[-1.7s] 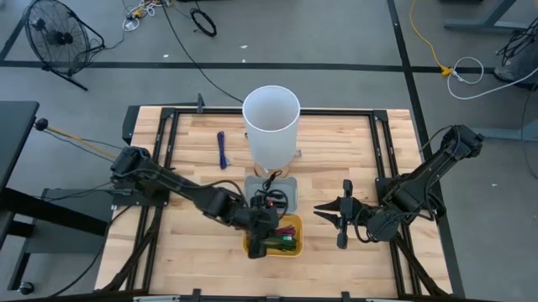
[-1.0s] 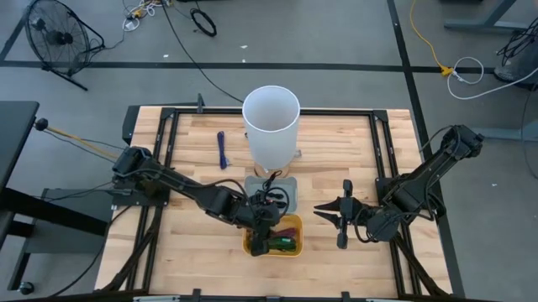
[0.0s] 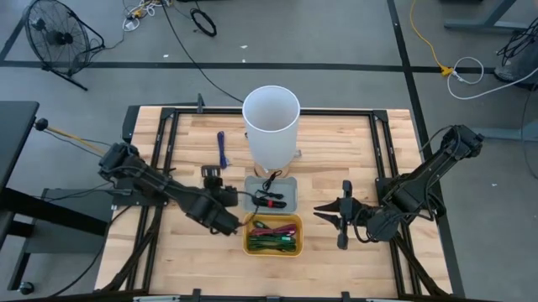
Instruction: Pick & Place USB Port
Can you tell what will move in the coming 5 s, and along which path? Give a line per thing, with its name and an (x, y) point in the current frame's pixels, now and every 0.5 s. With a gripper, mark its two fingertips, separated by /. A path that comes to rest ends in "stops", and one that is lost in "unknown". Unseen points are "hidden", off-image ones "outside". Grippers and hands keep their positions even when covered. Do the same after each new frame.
robot's left gripper: (220, 181)/(221, 188) (207, 179)/(208, 186) (208, 188)/(209, 194) (208, 187)/(209, 193) (207, 188)/(208, 194) (207, 193)/(207, 193) (228, 200)/(228, 200) (259, 196)/(259, 196) (269, 195)/(269, 195) (268, 191)/(268, 197) (257, 192)/(257, 197)

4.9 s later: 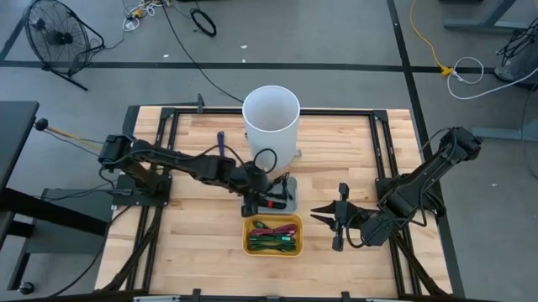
blue coiled cable: (222, 150) (222, 150) (222, 150) (222, 150) (222, 150) (220, 153) (217, 156) (215, 159) (224, 204) (248, 235) (266, 239)
robot's left gripper: (264, 192)/(265, 197) (232, 178)/(234, 183) (214, 152)/(218, 156) (218, 142)/(222, 142) (221, 150)/(225, 149) (222, 154)/(225, 153) (221, 150)/(222, 150) (215, 160)/(215, 161) (224, 208)/(224, 209) (248, 240)/(248, 241) (266, 244)/(266, 245)

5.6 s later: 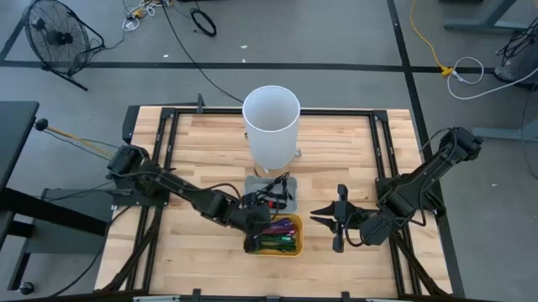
robot's left gripper: (267, 226)/(268, 228) (265, 226)/(266, 233) (243, 195)/(245, 202) (224, 156)/(227, 161) (233, 139)/(236, 142) (243, 127)/(246, 130) (255, 126)/(257, 129) (255, 128)/(258, 132) (255, 132)/(258, 135) (257, 137)/(257, 138) (241, 121)/(241, 121)
robot's right gripper: (310, 217)/(311, 213) (310, 217)/(311, 213) (310, 217)/(311, 213) (310, 218)/(310, 214) (309, 216)/(310, 213) (306, 208)/(307, 205) (305, 204)/(305, 200) stops

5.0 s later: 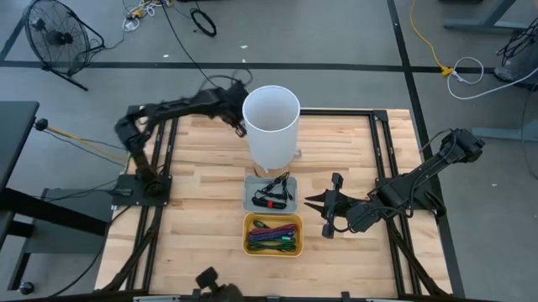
short black bundled cable: hidden (214, 99) (225, 122) (244, 162) (263, 192) stops
robot's left gripper: (241, 121)/(241, 121) (213, 103)/(213, 103) (205, 133)/(205, 133) (237, 191)/(237, 191) (263, 197)/(263, 197) (265, 196)/(265, 198) (262, 192)/(263, 195) (250, 187)/(250, 190) (214, 189)/(215, 192) (203, 189)/(204, 192) (213, 195)/(213, 199)
robot's right gripper: (304, 203)/(305, 199) (304, 203)/(305, 199) (304, 203)/(305, 199) (304, 212)/(305, 209) (304, 213)/(304, 209) (304, 214)/(304, 211) (304, 214)/(304, 211) (304, 208)/(305, 204) (310, 199)/(311, 195) (324, 200)/(323, 196) (332, 191)/(331, 188)

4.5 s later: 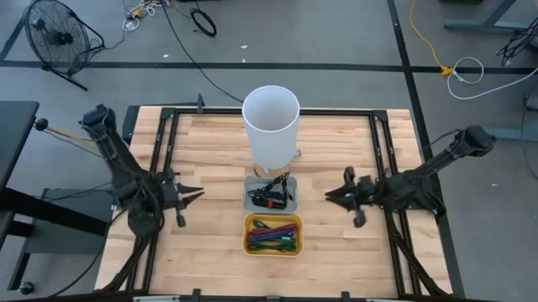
robot's left gripper: (203, 189)/(204, 192) (213, 195)/(213, 199) (224, 183)/(223, 186) (224, 184)/(224, 186) (223, 183)/(223, 186) (204, 169)/(203, 172) (193, 163)/(192, 165) (194, 159)/(193, 161) (193, 143)/(193, 146) (192, 139)/(192, 141) (194, 139)/(195, 141)
robot's right gripper: (324, 200)/(323, 196) (332, 191)/(331, 188) (328, 187)/(327, 184) (324, 177)/(325, 175) (325, 177)/(325, 175) (348, 161)/(347, 159) (369, 150)/(368, 148) (367, 151)/(365, 149) (350, 163)/(350, 160) (339, 165)/(340, 162) (339, 165)/(340, 162)

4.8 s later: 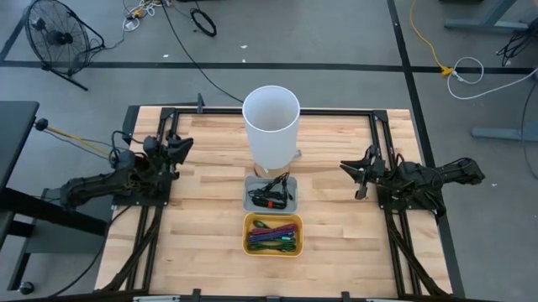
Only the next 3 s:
robot's left gripper: (192, 139)/(192, 141) (211, 161)/(211, 163) (211, 174)/(211, 177) stops

